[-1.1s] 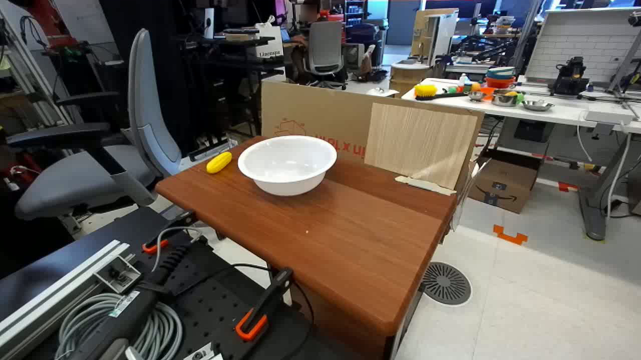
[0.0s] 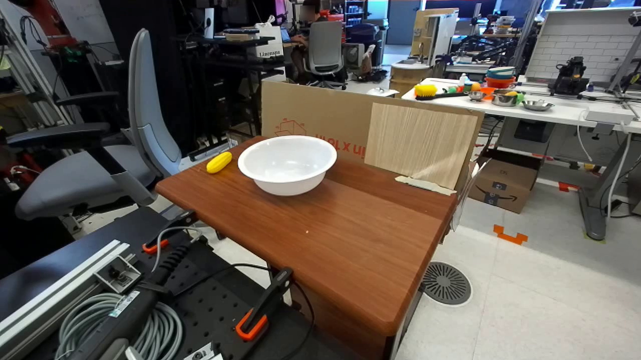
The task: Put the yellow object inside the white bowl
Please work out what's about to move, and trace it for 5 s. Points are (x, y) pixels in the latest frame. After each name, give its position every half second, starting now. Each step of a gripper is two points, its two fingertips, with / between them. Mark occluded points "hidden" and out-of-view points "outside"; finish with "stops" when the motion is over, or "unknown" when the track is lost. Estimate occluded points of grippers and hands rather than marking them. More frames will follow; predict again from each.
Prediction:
yellow toy corn: (219, 162) (219, 162) (219, 162) (219, 162) (219, 161) (217, 160) (218, 154) (233, 118) (247, 97) (262, 113) (275, 128)
black robot gripper: outside (234, 87)/(208, 84) (238, 103)/(211, 99) (236, 129)/(207, 123) (231, 147)/(206, 139) (226, 157)/(210, 149) (224, 160)/(215, 152) (239, 124)/(230, 117) (254, 103)/(246, 95) (269, 120)/(261, 112) (281, 135)/(274, 126)

